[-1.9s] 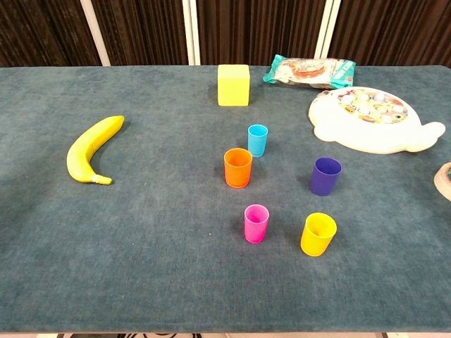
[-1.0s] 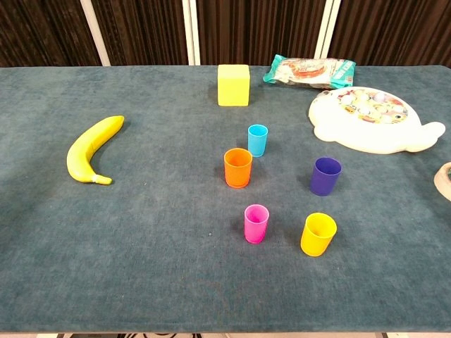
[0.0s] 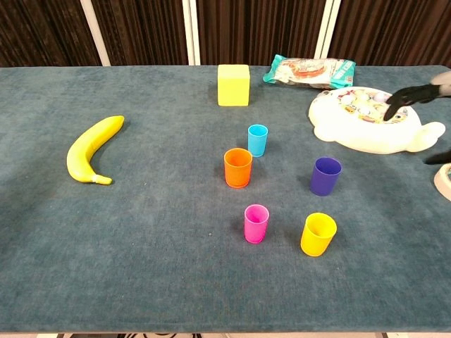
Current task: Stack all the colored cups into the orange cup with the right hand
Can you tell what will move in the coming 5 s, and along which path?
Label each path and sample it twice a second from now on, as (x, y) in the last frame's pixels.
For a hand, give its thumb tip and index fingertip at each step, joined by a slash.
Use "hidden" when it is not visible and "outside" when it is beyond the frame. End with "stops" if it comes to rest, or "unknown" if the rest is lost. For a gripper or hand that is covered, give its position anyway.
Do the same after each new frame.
purple cup: (326, 176) (326, 176) (326, 176) (325, 176) (322, 175) (319, 160) (292, 122) (261, 124) (250, 132) (245, 138) (243, 145)
right robot hand: (425, 162)/(385, 120) (377, 173)/(344, 138) (345, 178)/(319, 148) (333, 176)/(317, 156) (328, 177)/(315, 158) (323, 161)/(311, 142) (298, 121)/(284, 101) (265, 122)/(252, 103) (253, 131)/(242, 112) (248, 138)/(238, 120) (245, 146)/(235, 128)

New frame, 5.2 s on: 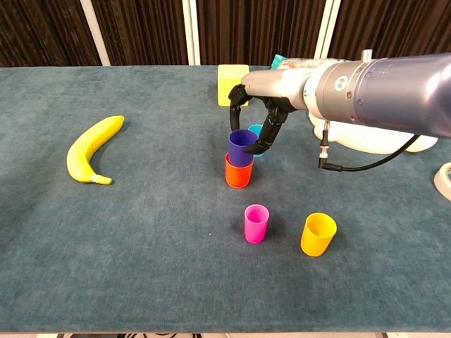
purple cup: (242, 148) (243, 161) (240, 171) stops
yellow cup: (318, 234) (318, 234) (318, 234) (318, 234) (318, 234) (318, 234) (318, 234) (318, 234) (317, 232) (306, 196) (278, 149)
right robot hand: (245, 150)/(235, 132) (247, 163)/(235, 145) (267, 156)/(238, 106) (345, 152)/(305, 95) (393, 216)/(334, 148) (366, 243)/(313, 181) (346, 245)/(307, 202) (337, 246)/(308, 214) (330, 242)/(308, 217) (316, 204)/(299, 180) (286, 153)/(271, 131)

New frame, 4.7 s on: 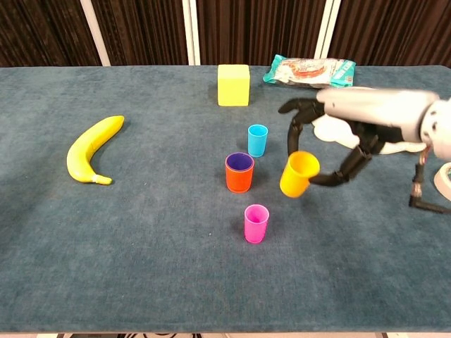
yellow cup: (300, 173) (264, 133) (254, 142) (248, 151) (242, 161) (240, 169) stops
right robot hand: (309, 180)/(292, 156) (271, 134)/(257, 114) (259, 143)/(247, 124) (252, 153)/(242, 134) (250, 164)/(236, 144) (252, 150)/(232, 110) (259, 138)/(240, 94) (261, 141)/(248, 112) (258, 145)/(250, 125) stops

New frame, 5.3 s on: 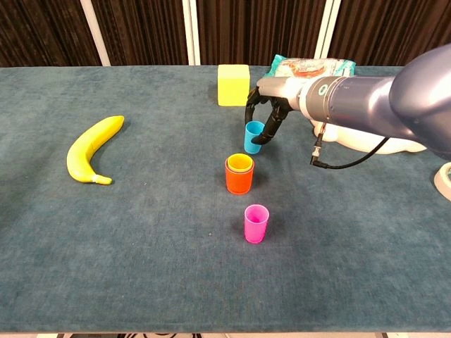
light blue cup: (254, 137) (250, 113) (253, 114) (249, 129) (245, 140) (244, 148) (243, 156) (240, 170) stops
right robot hand: (252, 141)/(248, 124) (249, 115)/(242, 99) (252, 118)/(242, 102) (248, 133)/(238, 117) (245, 145)/(235, 129) (243, 153)/(234, 137) (242, 159)/(230, 139) (245, 160)/(221, 123) (279, 172)/(244, 127) (308, 210)/(265, 162) (297, 230)/(259, 186)

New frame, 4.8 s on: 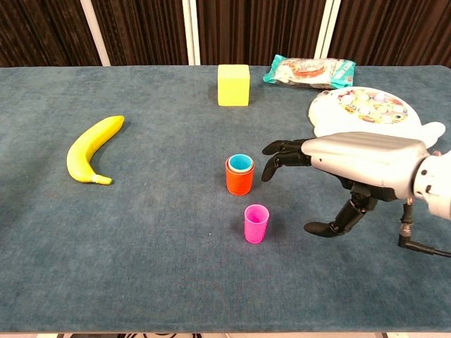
pink cup: (256, 223) (256, 223) (256, 223) (255, 223) (254, 222) (253, 219) (254, 181) (249, 145) (246, 142) (246, 146) (243, 152)
right robot hand: (304, 227)/(264, 180) (287, 232)/(253, 193) (271, 232)/(245, 203) (260, 229)/(241, 207) (255, 225)/(241, 207) (253, 222)/(241, 206) (255, 182)/(243, 167) (248, 144)/(238, 130) (245, 140)/(236, 127) (243, 145)/(236, 132) (240, 151)/(233, 139)

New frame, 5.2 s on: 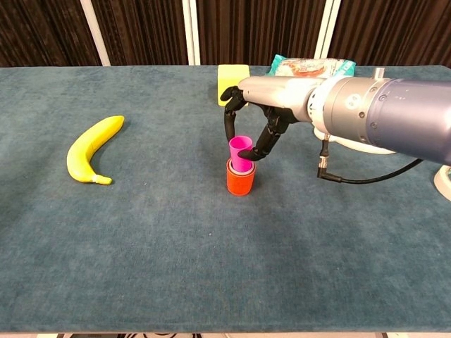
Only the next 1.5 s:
pink cup: (241, 154) (241, 170) stops
right robot hand: (238, 154)/(231, 141) (240, 161)/(223, 137) (258, 138)/(236, 106) outside

